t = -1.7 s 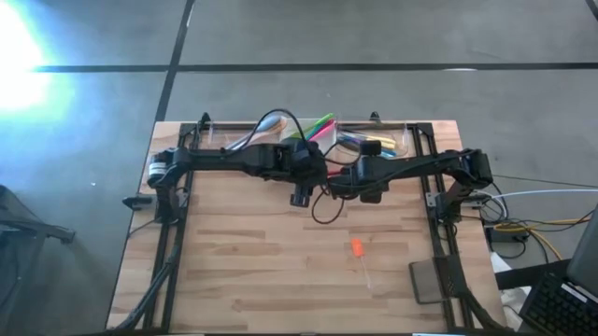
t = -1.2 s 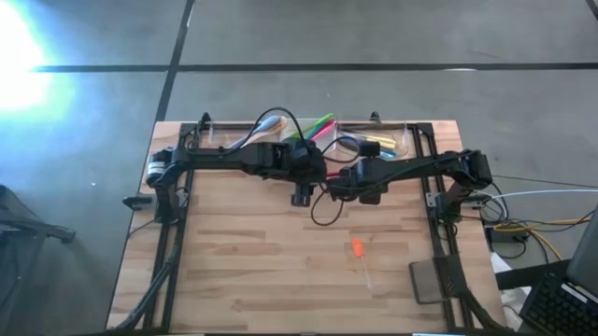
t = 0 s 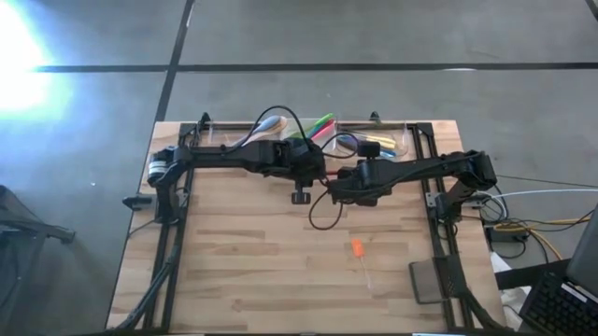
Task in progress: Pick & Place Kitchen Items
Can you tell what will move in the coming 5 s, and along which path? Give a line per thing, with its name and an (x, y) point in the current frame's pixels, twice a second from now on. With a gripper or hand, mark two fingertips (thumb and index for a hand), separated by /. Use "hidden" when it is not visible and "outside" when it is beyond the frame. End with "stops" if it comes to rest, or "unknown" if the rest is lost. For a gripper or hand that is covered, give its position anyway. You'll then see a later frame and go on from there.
pink slotted spoon: (329, 173) (331, 161) (325, 142) (295, 126) (270, 123) (260, 129) (252, 127) stops
robot's left gripper: (314, 171)/(314, 174) (314, 169)/(314, 172) (297, 152)/(298, 155) (273, 138)/(274, 141) (254, 140)/(255, 142) (243, 148)/(245, 150) (239, 145)/(241, 147) (234, 139)/(239, 148) (227, 130)/(233, 139) (249, 126)/(256, 135) (277, 166)/(279, 174)
robot's right gripper: (365, 169)/(365, 167) (370, 172)/(371, 163) (382, 167)/(388, 155) (397, 169)/(406, 159) (394, 171)/(403, 161) (394, 171)/(403, 160) (393, 171)/(402, 161) (392, 171)/(401, 161) (392, 171)/(401, 161) (377, 185)/(385, 175) (367, 213)/(371, 202)

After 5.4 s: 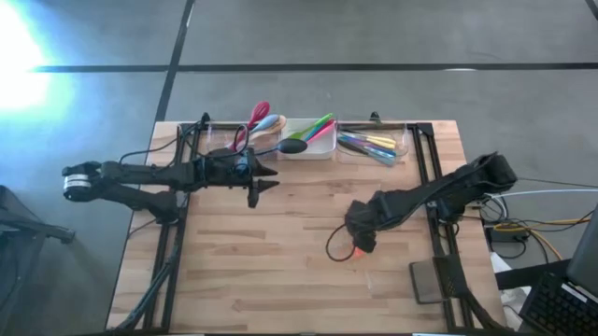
robot's left gripper: (278, 174)/(279, 183) (277, 176)/(278, 185) (276, 177)/(277, 186) (276, 177)/(277, 186) (276, 177)/(277, 186) (276, 177)/(277, 186) (276, 181)/(277, 190) (283, 196)/(284, 203) (285, 191)/(285, 199) (278, 190)/(278, 199) (276, 191)/(276, 200)
robot's right gripper: (363, 230)/(370, 217) (361, 253)/(366, 238) (353, 256)/(358, 241) (357, 250)/(362, 236) (358, 251)/(364, 238) (362, 249)/(363, 248) (355, 248)/(355, 248) (355, 228)/(355, 228) (347, 162)/(347, 162) (332, 125)/(332, 124) (318, 127)/(318, 126)

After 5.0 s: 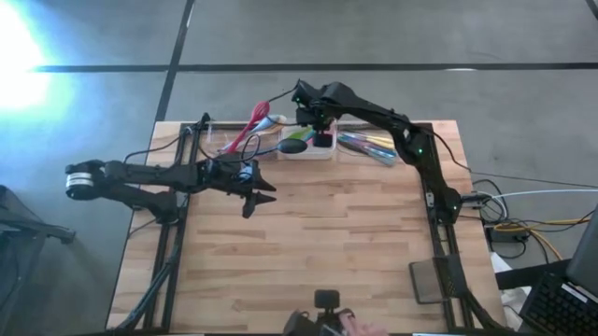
human hand: (344, 331)/(342, 315) (329, 334)/(321, 327) (325, 334)/(317, 327) (320, 334)/(313, 328) (316, 334)/(308, 329) (311, 333)/(312, 326) (314, 334)/(320, 328) outside outside outside outside
robot's left gripper: (276, 191)/(276, 200) (276, 189)/(276, 198) (276, 190)/(276, 198) (276, 190)/(276, 198) (276, 190)/(276, 199) (275, 190)/(275, 199) (275, 190)/(275, 199) (265, 167)/(266, 178) (222, 165)/(222, 172) (218, 185)/(218, 186) (232, 195)/(232, 195)
robot's right gripper: (318, 127)/(318, 126) (306, 130)/(306, 130) (308, 131)/(308, 131) (298, 137)/(298, 137) (295, 138)/(295, 138) (294, 140)/(293, 134) (294, 132)/(293, 123) (305, 123)/(306, 117) (333, 165)/(333, 165) (355, 200)/(355, 200) (366, 196)/(366, 196)

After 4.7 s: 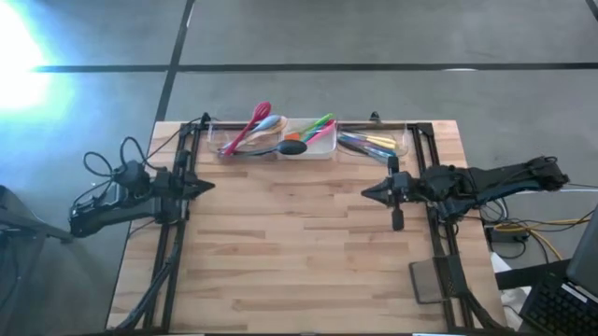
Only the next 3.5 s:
robot's left gripper: (223, 187)/(223, 188) (237, 192)/(237, 193) stops
robot's right gripper: (361, 195)/(361, 195) (365, 189)/(365, 189) (367, 197)/(367, 197) (371, 195)/(371, 195) (378, 189)/(378, 189) stops

